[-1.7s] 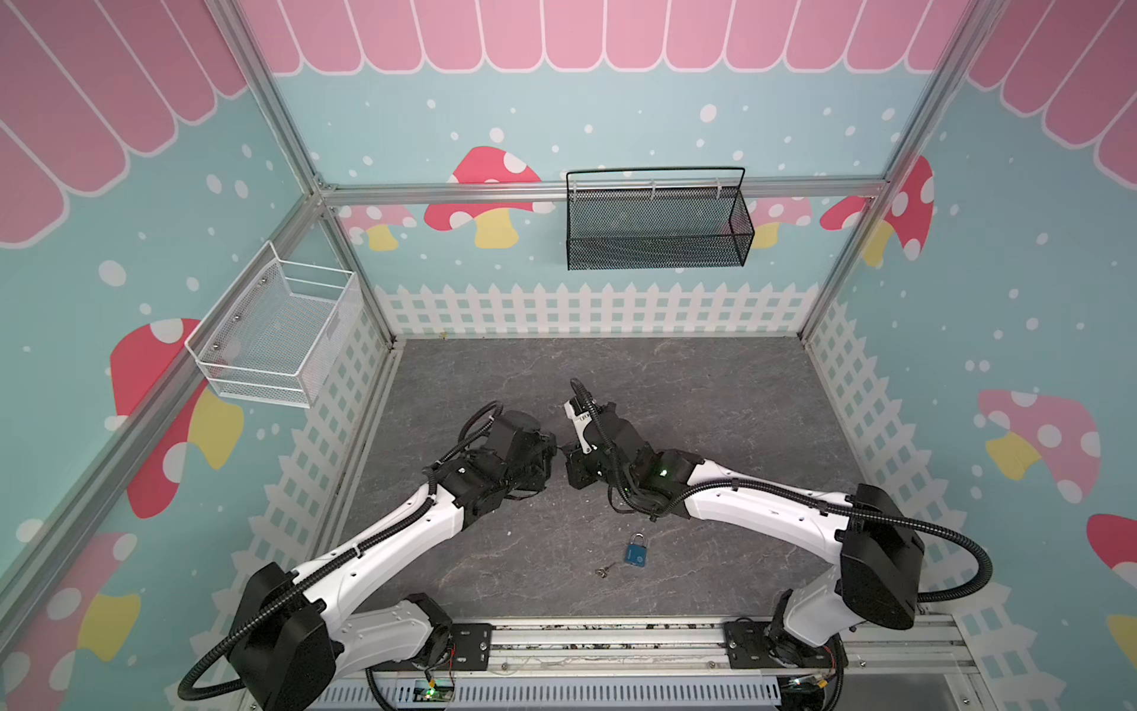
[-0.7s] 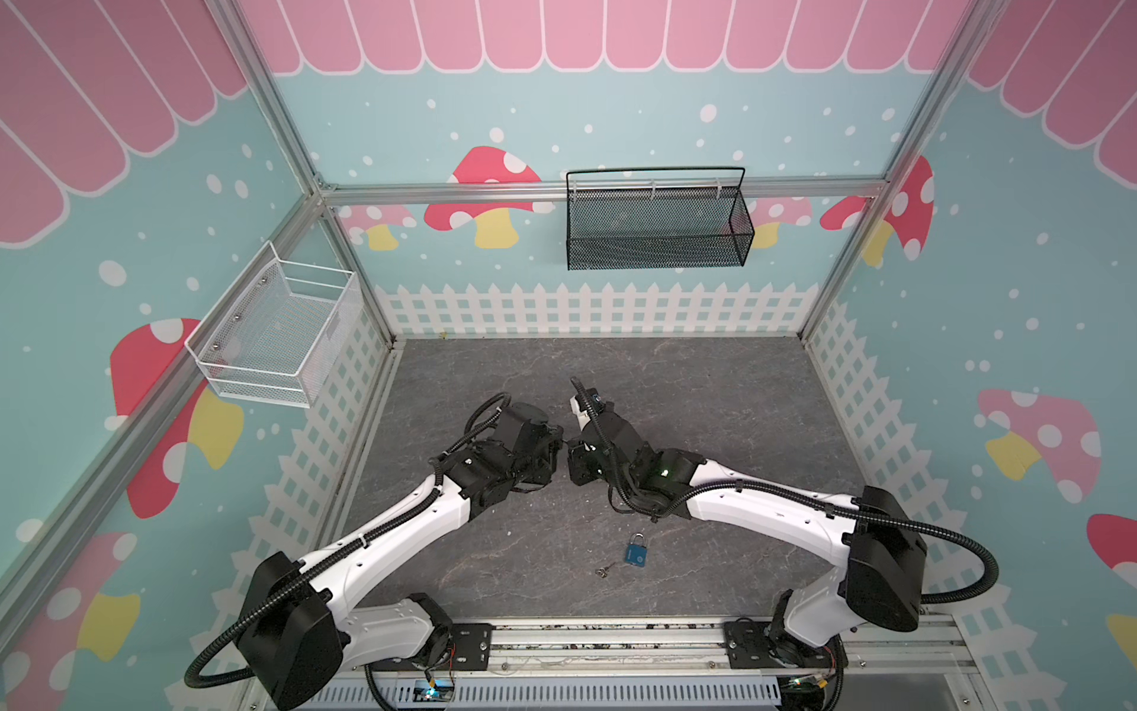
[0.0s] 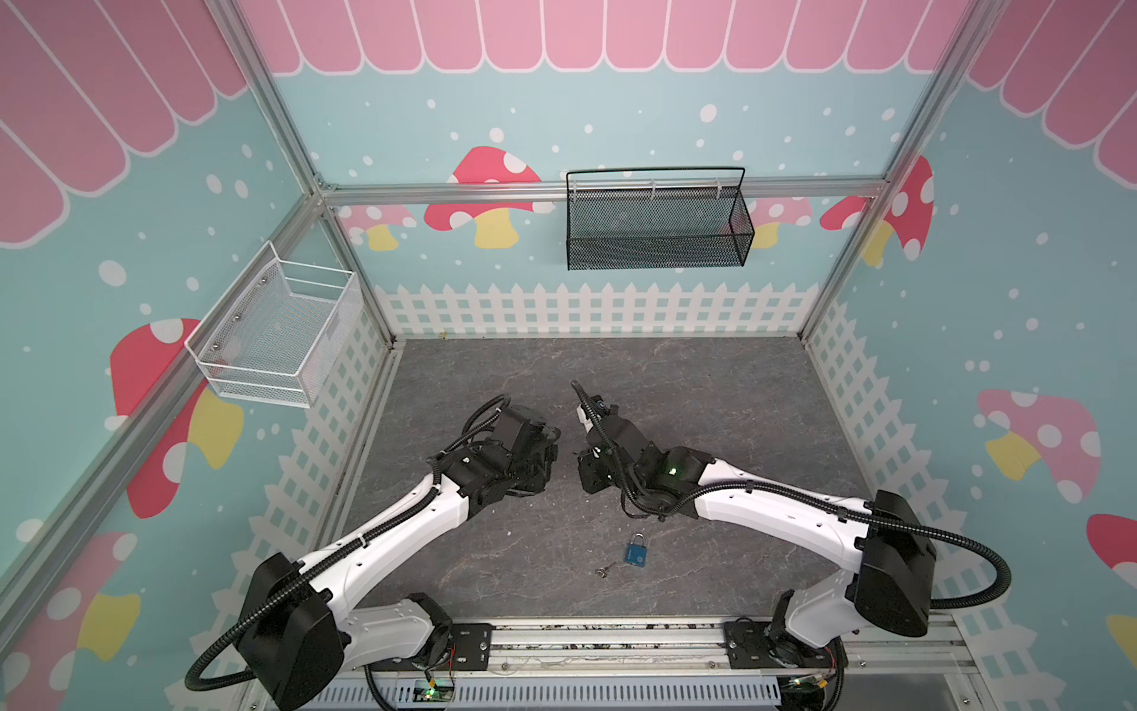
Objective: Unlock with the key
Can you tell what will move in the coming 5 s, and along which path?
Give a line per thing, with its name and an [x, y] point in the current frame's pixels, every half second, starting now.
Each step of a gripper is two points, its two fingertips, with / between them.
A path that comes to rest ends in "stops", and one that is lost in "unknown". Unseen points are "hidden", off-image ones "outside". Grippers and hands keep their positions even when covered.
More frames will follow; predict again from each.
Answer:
robot's left gripper: [550, 458]/[551, 446] [553, 454]/[554, 443] [555, 455]/[556, 443] [557, 454]/[557, 442] [558, 451]/[558, 439] [562, 442]/[562, 430] [562, 438]/[562, 426] [566, 443]/[567, 431] stops

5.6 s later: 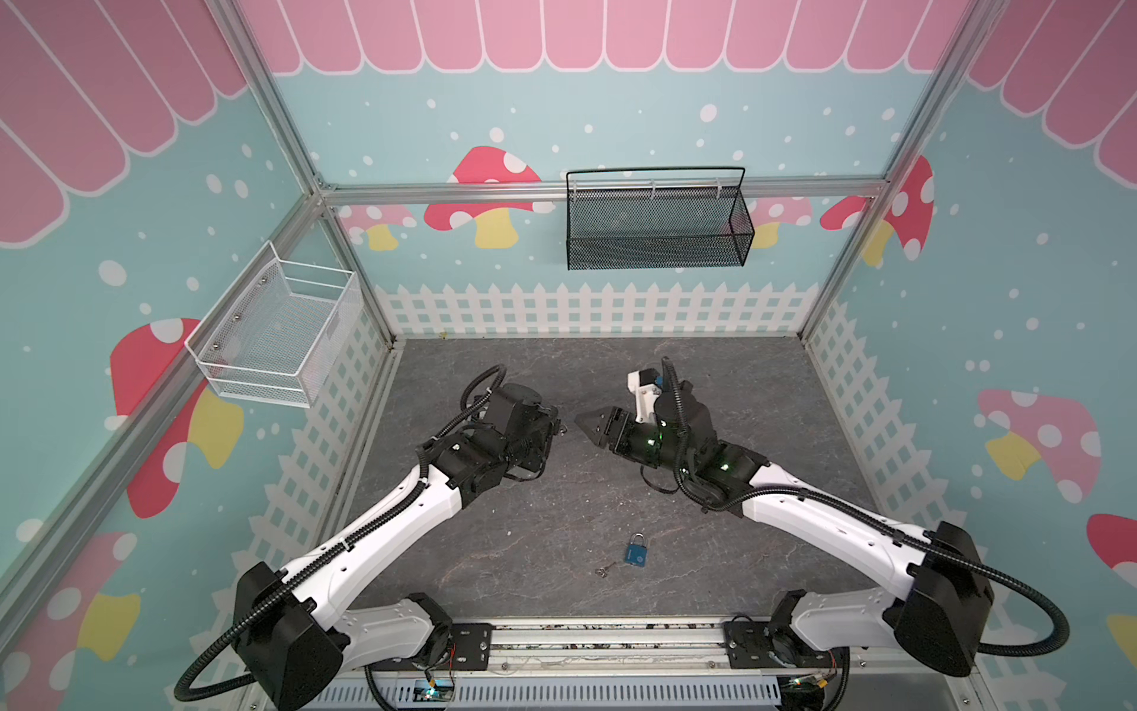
robot's left gripper: [552, 430]/[554, 419] [529, 429]/[540, 425] [553, 438]/[563, 443] [566, 430]/[576, 436] [567, 430]/[576, 436] [568, 431]/[578, 438] [568, 428]/[578, 434] [562, 423]/[573, 428] [550, 451]/[561, 452] [541, 471]/[552, 471] [538, 476]/[548, 476]
robot's right gripper: [578, 417]/[595, 431] [615, 416]/[643, 420] [599, 408]/[631, 402] [577, 405]/[612, 398] [574, 409]/[612, 400] [575, 408]/[615, 397] [583, 409]/[622, 399] [601, 415]/[640, 405] [620, 457]/[659, 453] stops

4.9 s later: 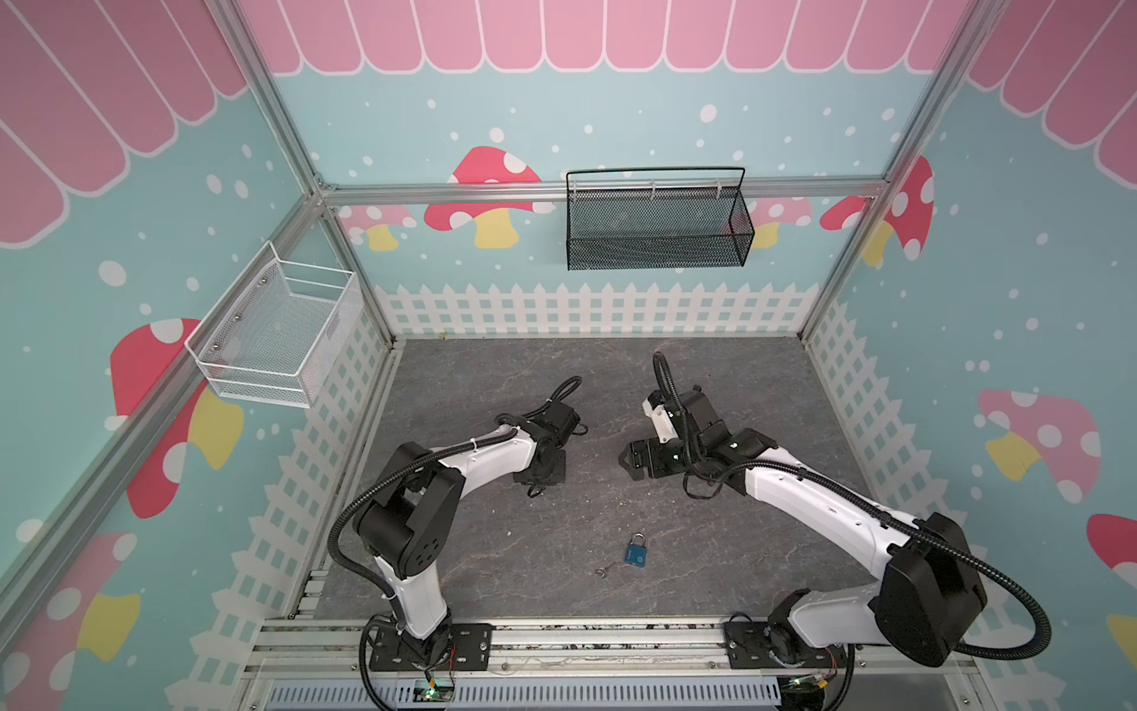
robot's left gripper: [538, 475]/[548, 475] [530, 480]/[549, 480] [523, 468]/[552, 464] [515, 472]/[542, 465] stops
robot's right gripper: [619, 458]/[657, 457] [618, 456]/[655, 455] [603, 469]/[640, 468] [588, 542]/[624, 543] [580, 573]/[614, 579] [578, 574]/[606, 581] [599, 578]/[623, 582] [610, 590]/[631, 593] [613, 582]/[627, 584] [617, 582]/[622, 583] [619, 576]/[619, 576]

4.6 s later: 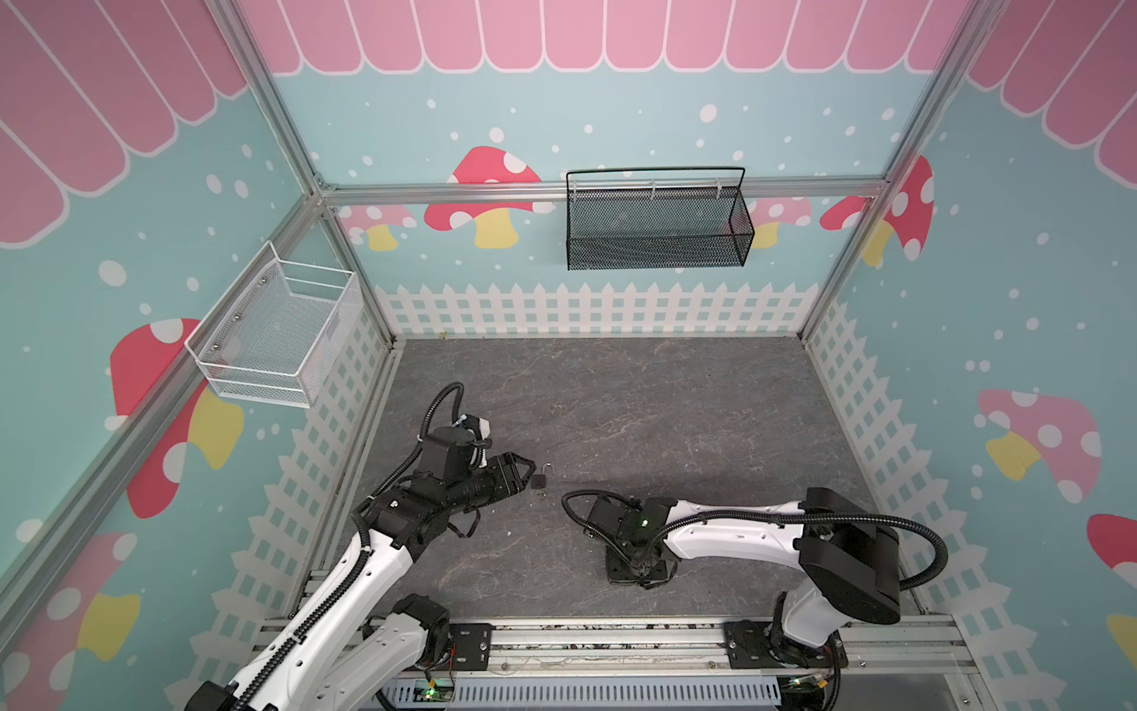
silver key with ring: hidden hidden hidden [592, 464] [599, 457] [597, 456] [599, 446] [609, 424] [612, 415] stops
robot's left gripper: [510, 477]/[533, 467] [513, 477]/[534, 463] [521, 471]/[535, 451] [574, 443]/[590, 433] [591, 450]/[602, 446] [601, 445]/[601, 445] [599, 425]/[599, 425] [611, 400]/[611, 400] stops
robot's right gripper: [619, 582]/[621, 582] [616, 570]/[616, 570] [593, 508]/[593, 508] [592, 474]/[592, 474] [598, 465]/[598, 465] [598, 466]/[598, 466] [603, 450]/[625, 445] [613, 431]/[623, 426] [610, 425]/[614, 422] stops

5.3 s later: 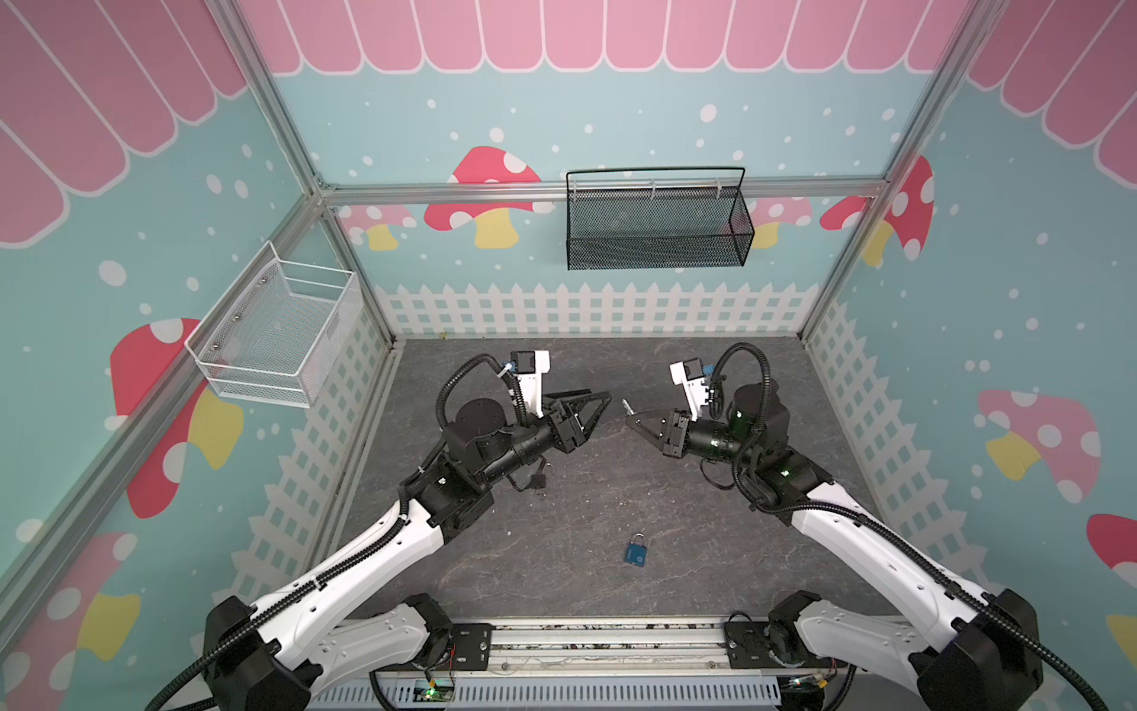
silver key with ring: [629, 411] [651, 456] [668, 482] [676, 479] [680, 478] hidden hidden hidden [637, 491] [601, 486] [588, 476]
robot's left gripper: [593, 393]/[609, 397] [598, 466]/[623, 466] [622, 536]/[654, 546] [626, 556]/[653, 565] [622, 551]/[645, 555] [626, 553]/[648, 557] [628, 551]/[644, 553] [600, 500]/[615, 496] [569, 465]/[579, 454] stops
robot's right gripper: [628, 422]/[629, 422] [657, 473]/[658, 473] [672, 489]/[672, 489] [677, 488]/[678, 488] [681, 488]/[682, 488] [682, 488]/[683, 488] [683, 490]/[684, 490] [682, 483]/[683, 483] [637, 501]/[637, 501] [594, 492]/[594, 492] [586, 485]/[587, 485]

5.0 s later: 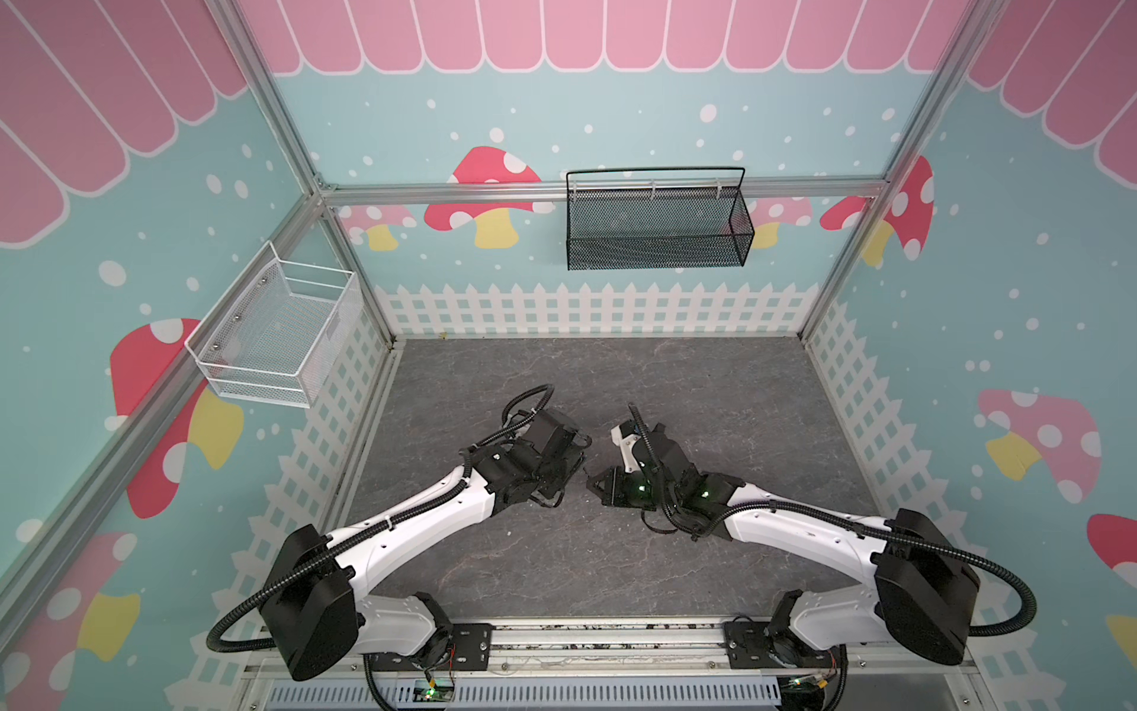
silver key with ring: [588, 476] [585, 471] [579, 469] [583, 466] [585, 453] [571, 461] [562, 466] stops
robot's left gripper: [570, 464]/[578, 452] [569, 463]/[577, 451] [565, 463]/[574, 451] [566, 460]/[575, 449] [558, 470]/[567, 459] [546, 465]/[554, 452] [543, 459]/[550, 445] stops
robot's right gripper: [586, 485]/[587, 485] [583, 480]/[584, 480] [577, 478]/[578, 479] [582, 474]/[583, 474] [586, 460]/[587, 460] [576, 473]/[577, 473] [562, 473]/[563, 473] stops

